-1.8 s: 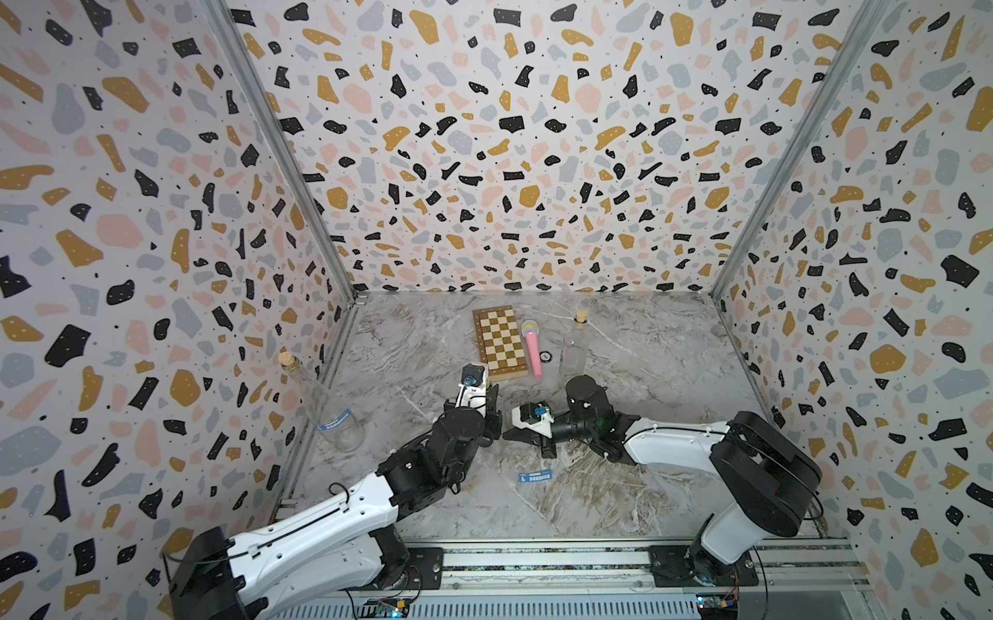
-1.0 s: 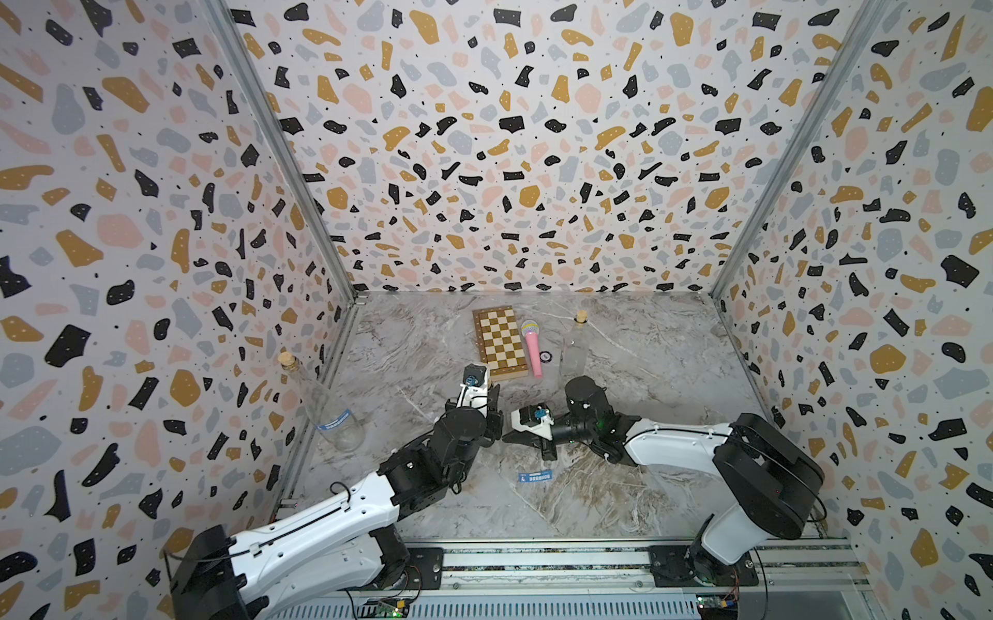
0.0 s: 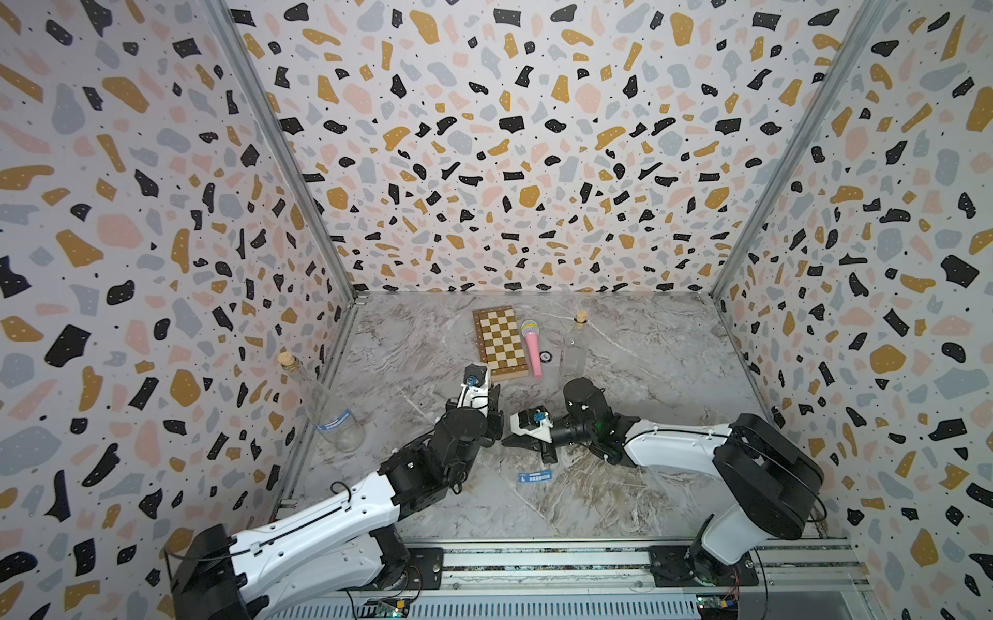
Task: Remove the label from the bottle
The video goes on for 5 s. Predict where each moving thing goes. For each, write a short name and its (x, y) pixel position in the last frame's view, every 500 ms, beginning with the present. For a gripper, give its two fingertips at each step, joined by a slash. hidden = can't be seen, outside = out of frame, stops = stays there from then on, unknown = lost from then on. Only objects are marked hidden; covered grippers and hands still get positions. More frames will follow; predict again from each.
robot's left gripper: (484, 384)/(496, 386) (484, 383)/(496, 386) (484, 384)/(496, 386) (483, 383)/(496, 386) (482, 383)/(495, 385) (481, 383)/(494, 385) (480, 383)/(493, 385) (478, 383)/(491, 384) (459, 370)/(472, 368) (450, 369)/(462, 363) (447, 375)/(458, 369)
robot's right gripper: (502, 445)/(502, 444) (502, 447)/(502, 446) (502, 449)/(502, 442) (502, 448)/(502, 444) (502, 447)/(502, 446) (501, 448)/(501, 448) (499, 455)/(499, 455) (514, 457)/(516, 434) (518, 444)/(521, 421) (515, 439)/(518, 417) (511, 433)/(513, 411)

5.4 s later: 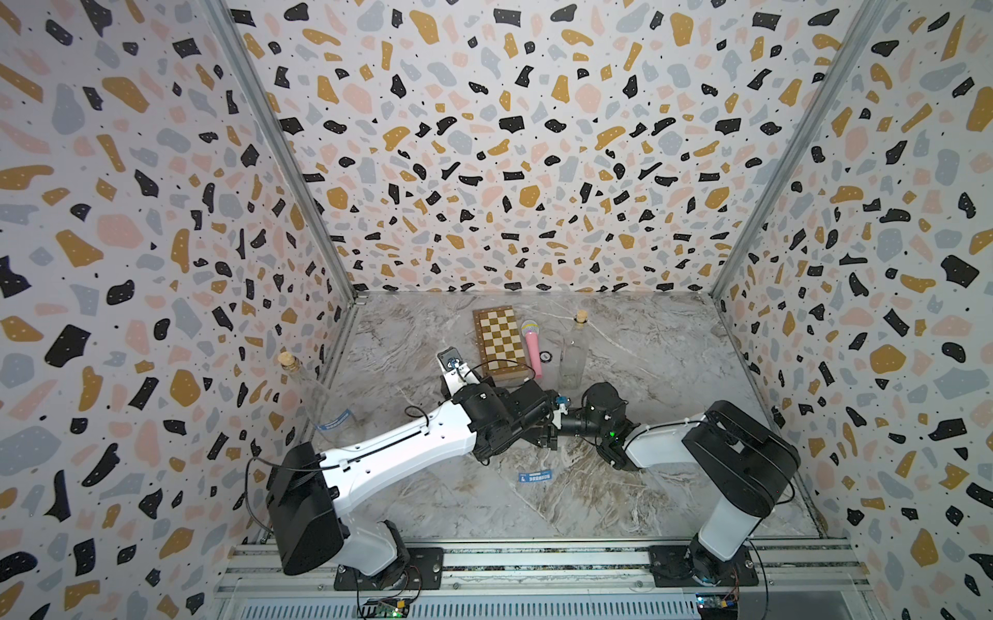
robot's right gripper: (507, 431)/(509, 409) (504, 430)/(506, 409) (498, 429)/(500, 407) (493, 423)/(495, 406) (491, 418)/(492, 410) (492, 416)/(492, 413) (490, 417)/(491, 411) (490, 416)/(490, 414) (490, 416)/(490, 415) (490, 422)/(490, 421) (491, 424)/(491, 424)

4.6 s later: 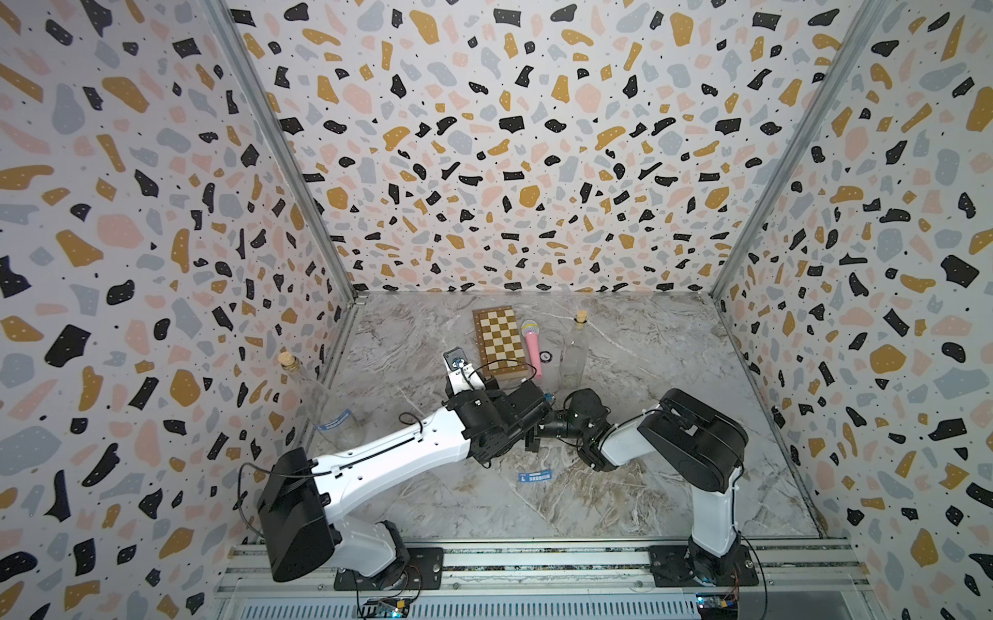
robot's left gripper: (450, 378)/(462, 372) (451, 378)/(463, 372) (452, 378)/(464, 372) (452, 379)/(463, 373) (452, 379)/(463, 373) (452, 379)/(463, 373) (452, 379)/(463, 373) (451, 380)/(463, 374) (451, 368)/(464, 364) (451, 343)/(463, 340) (454, 331)/(466, 328)
robot's right gripper: (490, 422)/(490, 422) (492, 426)/(492, 425) (493, 428)/(493, 428) (493, 430)/(493, 429) (493, 432)/(493, 432) (493, 433)/(493, 432) (493, 433)/(493, 432) (495, 434)/(495, 434) (504, 430)/(504, 429) (519, 416)/(519, 416) (526, 414)/(527, 414)

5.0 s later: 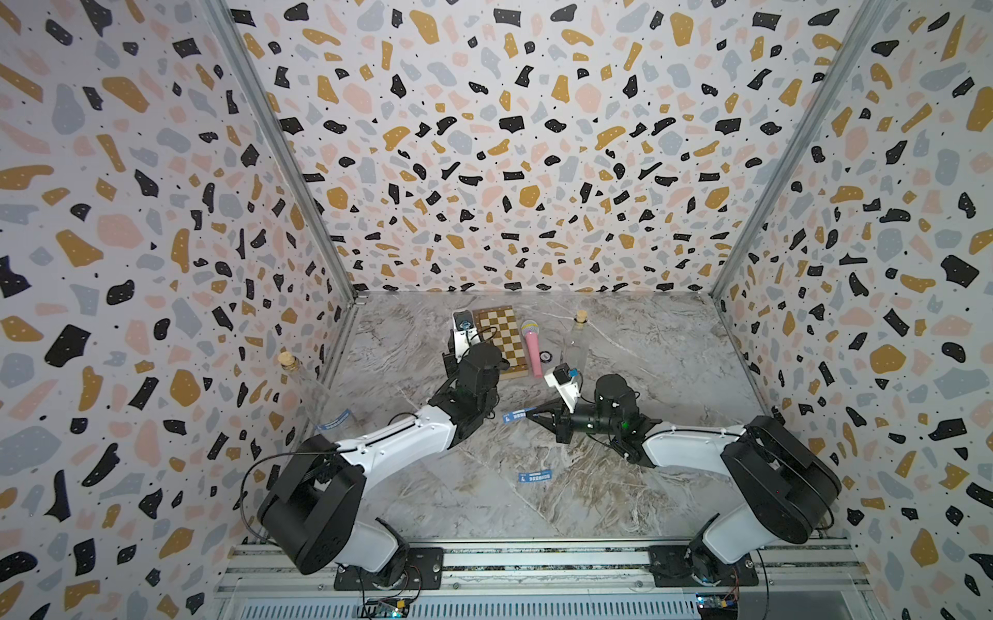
small blue label: (517, 415) (516, 418) (515, 419) (514, 419) (514, 419) (514, 419) (517, 421) (529, 435) (534, 443) (537, 453) (538, 460)
robot's left gripper: (454, 331)/(466, 328) (451, 330)/(462, 326) (451, 328)/(462, 325) (450, 328)/(461, 325) (445, 329)/(465, 323) (440, 328)/(467, 320) (423, 340)/(461, 328) (460, 374)/(494, 377) (496, 416)/(521, 424) (519, 446)/(536, 453) (529, 465)/(538, 469)
robot's right gripper: (526, 414)/(527, 414) (527, 417)/(527, 416) (526, 417)/(526, 416) (525, 416)/(525, 416) (525, 417)/(525, 416) (525, 417)/(525, 417) (526, 419)/(526, 419) (540, 433)/(541, 433) (544, 443)/(544, 442) (545, 451)/(546, 451) (546, 458)/(547, 458)

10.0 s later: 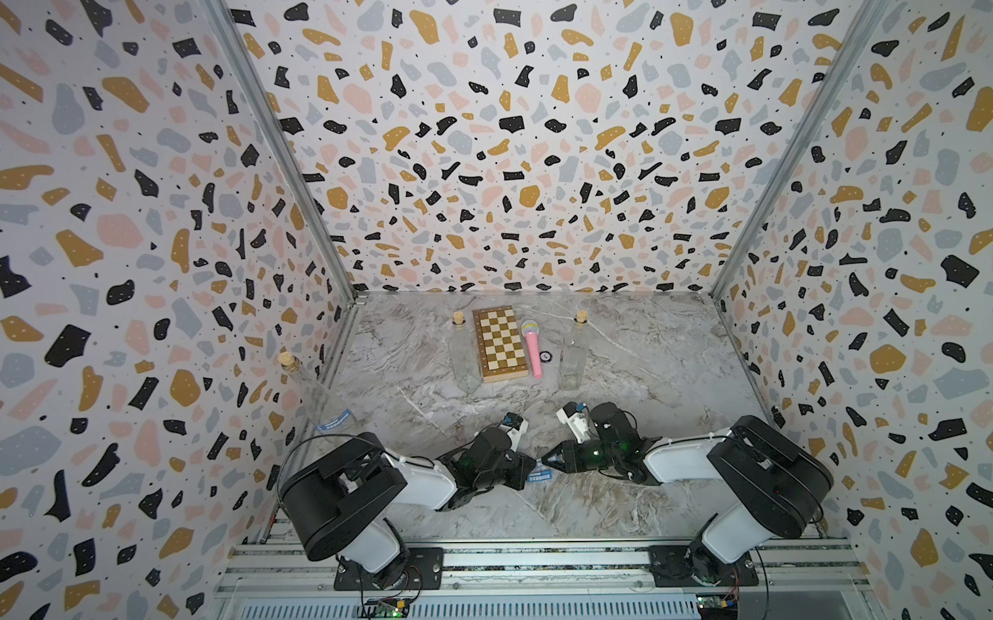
robot's left gripper: (532, 464)/(535, 465) (536, 464)/(538, 465) (537, 463)/(539, 464) (539, 463)/(540, 463) (538, 463)/(540, 464) (539, 463)/(540, 464) (532, 455)/(535, 456) (514, 430)/(533, 436) (490, 429)/(521, 438) (472, 427)/(505, 431) (443, 417)/(478, 415)
robot's right gripper: (542, 460)/(548, 460) (542, 460)/(548, 460) (541, 459)/(550, 458) (541, 458)/(552, 457) (543, 457)/(557, 456) (547, 450)/(562, 449) (554, 438)/(570, 433) (551, 440)/(567, 425) (540, 450)/(553, 424) (536, 453)/(547, 426) (512, 442)/(519, 413)

